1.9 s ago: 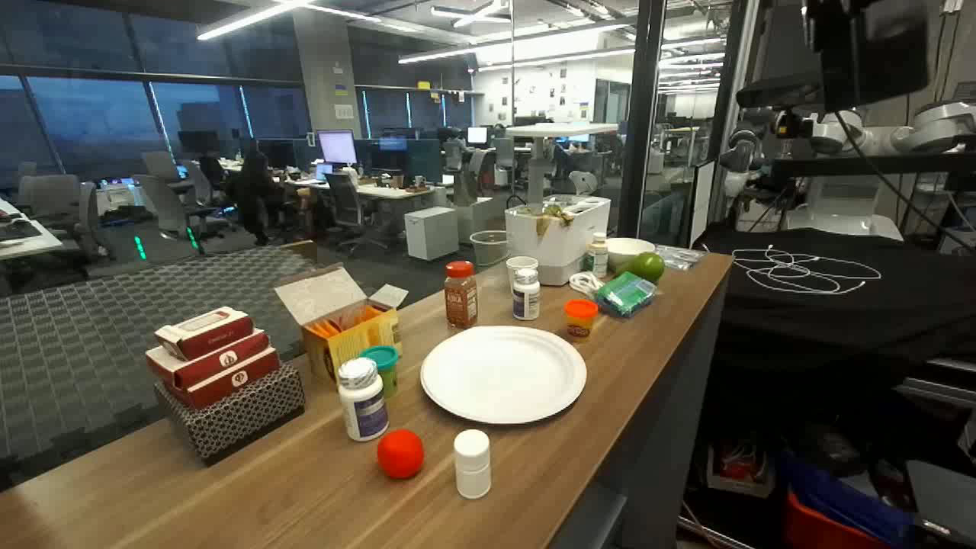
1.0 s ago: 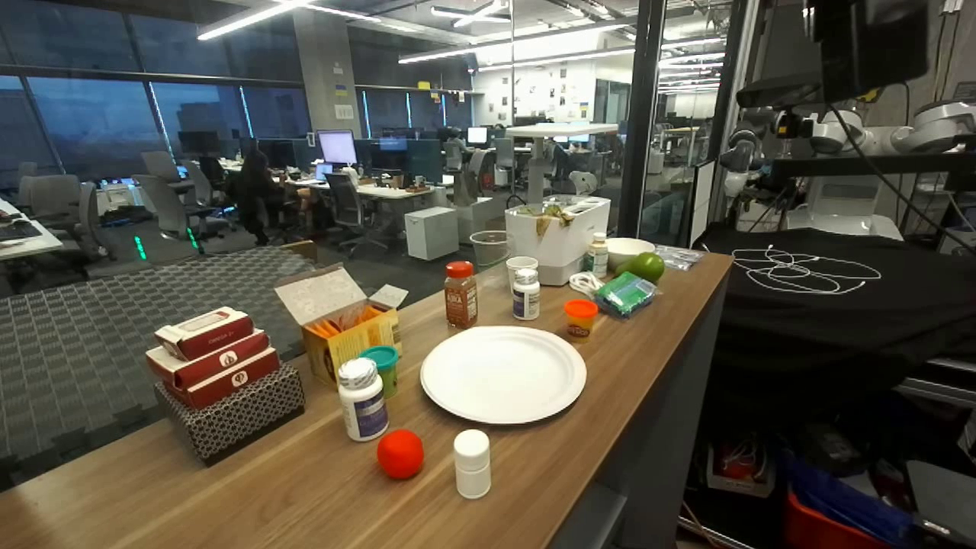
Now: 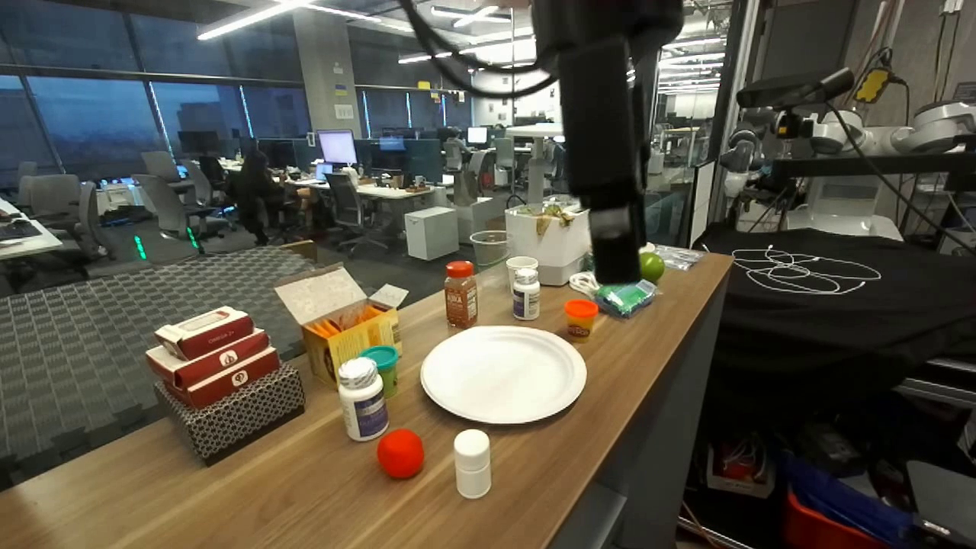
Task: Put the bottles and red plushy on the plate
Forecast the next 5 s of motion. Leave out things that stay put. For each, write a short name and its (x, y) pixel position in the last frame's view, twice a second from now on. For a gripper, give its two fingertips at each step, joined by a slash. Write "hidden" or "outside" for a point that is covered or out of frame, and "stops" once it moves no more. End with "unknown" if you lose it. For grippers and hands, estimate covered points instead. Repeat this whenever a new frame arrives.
small plain white bottle: (473, 464) (473, 464) (473, 464) (473, 464) (473, 464) (473, 464) (477, 465) (484, 468) (494, 460) (520, 388) (533, 358)
gripper: (633, 243)/(624, 274) (531, 374)/(490, 443) (515, 387)/(468, 456) (518, 404)/(472, 471) (517, 402)/(471, 468) (520, 414)/(476, 480) (508, 438)/(474, 484) (486, 457)/(468, 481) (509, 461)/(492, 486) (537, 380)/(518, 393) (548, 373)/(530, 382)

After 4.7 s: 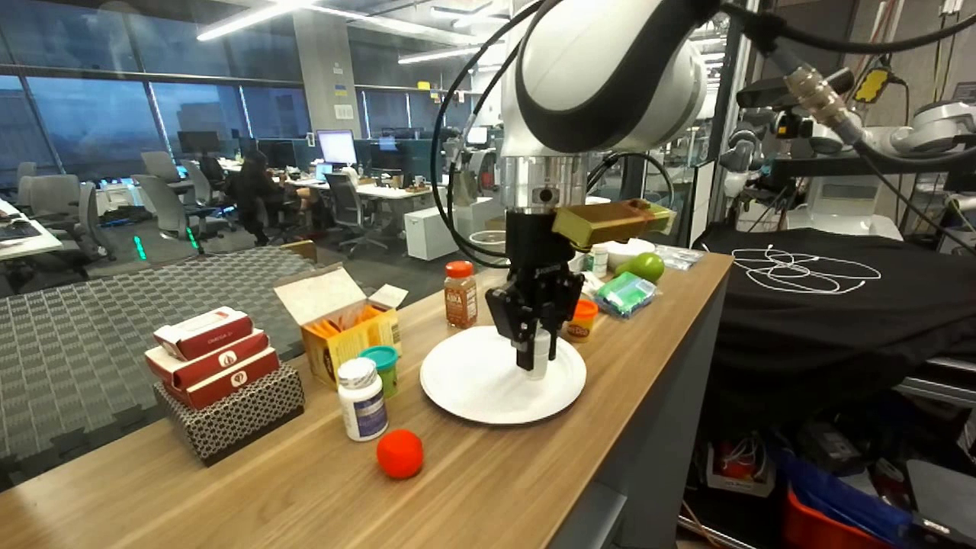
small plain white bottle: (532, 354) (534, 362) (537, 370) stops
gripper: (546, 360)/(527, 369) (548, 382)/(530, 391) (558, 389)/(521, 411) (551, 369)/(501, 394) (539, 318)/(483, 337) (594, 300)/(538, 316) (601, 306)/(546, 322) (605, 287)/(555, 302) (601, 269)/(559, 282) (598, 293)/(560, 307) (599, 309)/(564, 323)

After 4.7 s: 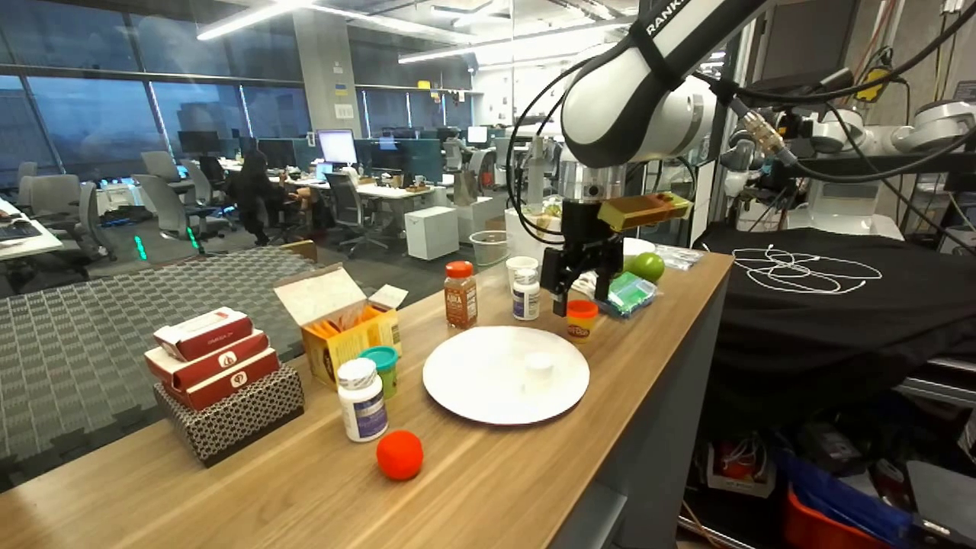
yellow tub with orange lid: (581, 317) (576, 311) (571, 305) (566, 306) (561, 324) (557, 342) (555, 351) stops
gripper: (600, 302)/(563, 317) (594, 314)/(569, 324) (594, 307)/(572, 315) (572, 294)/(550, 303) (567, 309)/(545, 321) (568, 331)/(547, 345) (567, 336)/(545, 351) (573, 325)/(538, 349) (544, 297)/(510, 323) (480, 292)/(450, 324) (436, 326)/(408, 361)

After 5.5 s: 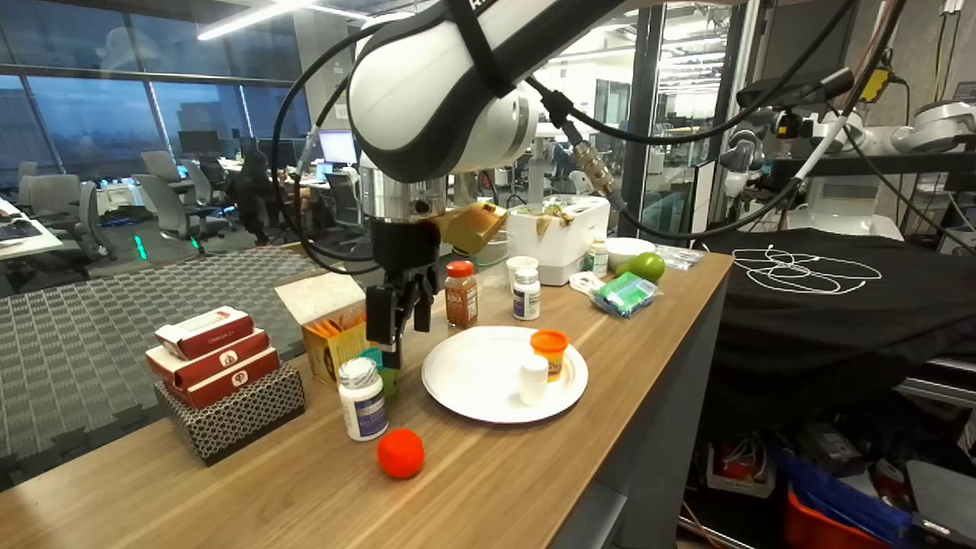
green tub with teal lid: (378, 372) (378, 372) (378, 372) (380, 370) (391, 353) (421, 324) (449, 322) (468, 345) (487, 368) (498, 380) (500, 381)
gripper: (422, 332)/(395, 366) (413, 345)/(386, 379) (404, 349)/(375, 383) (393, 354)/(371, 378) (397, 351)/(381, 369) (428, 307)/(411, 322) (473, 314)/(458, 330) (496, 349)/(482, 368) (500, 361)/(486, 381) (505, 366)/(491, 388) (513, 354)/(489, 390)

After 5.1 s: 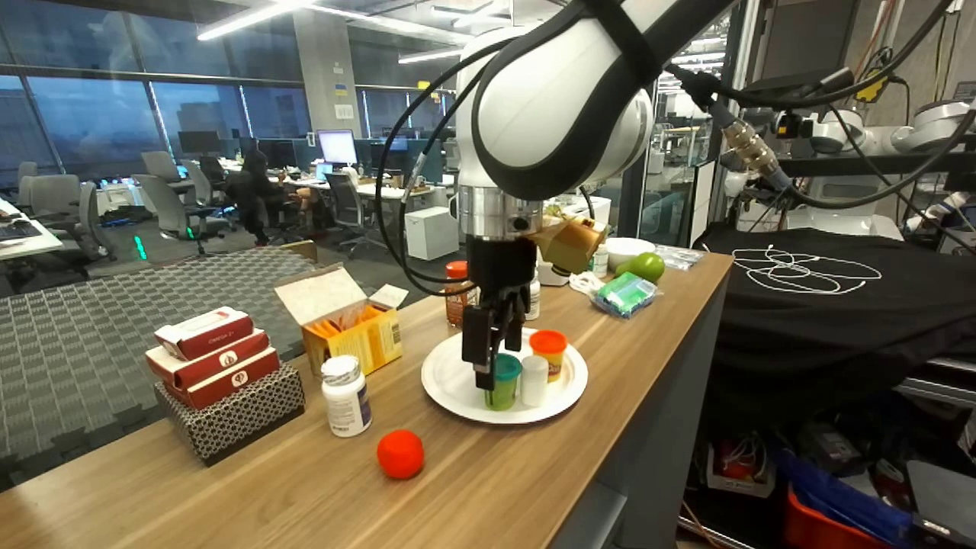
white pill bottle with purple label: (346, 396) (346, 396) (346, 396) (346, 396) (346, 396) (344, 395) (350, 380) (383, 321) (438, 291) (461, 319) (462, 342)
gripper: (512, 352)/(488, 388) (476, 327)/(451, 368) (428, 323)/(400, 369) (394, 350)/(362, 401) (368, 345)/(332, 395) (361, 364)/(341, 394) (362, 358)/(346, 381) (393, 295)/(376, 312) (451, 271)/(435, 285) (474, 300)/(459, 313) (478, 318)/(461, 332)

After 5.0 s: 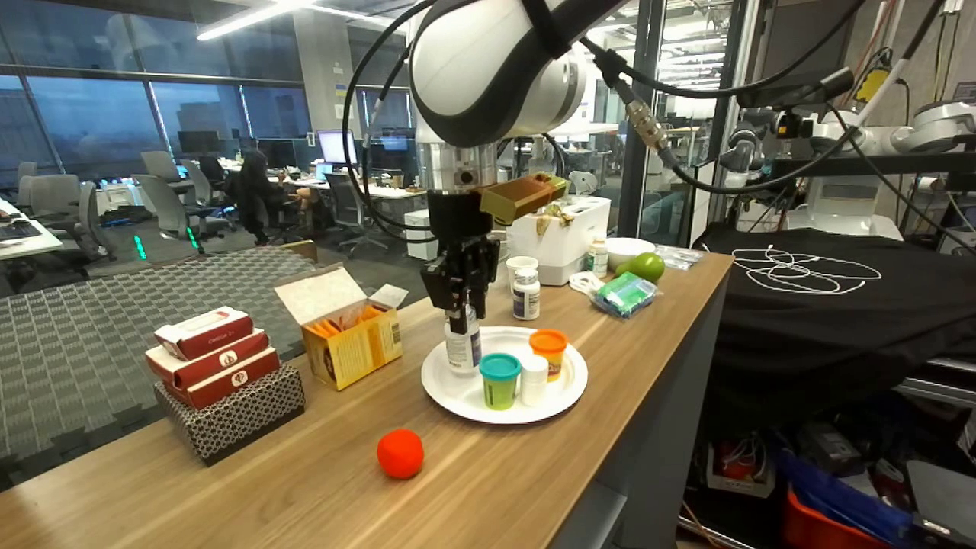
gripper: (478, 318)/(461, 332) (481, 331)/(465, 345) (485, 314)/(454, 339) (484, 268)/(452, 293) (483, 235)/(456, 257) (485, 254)/(459, 274) (480, 264)/(454, 285) (471, 276)/(458, 287) (473, 273)/(460, 284) stops

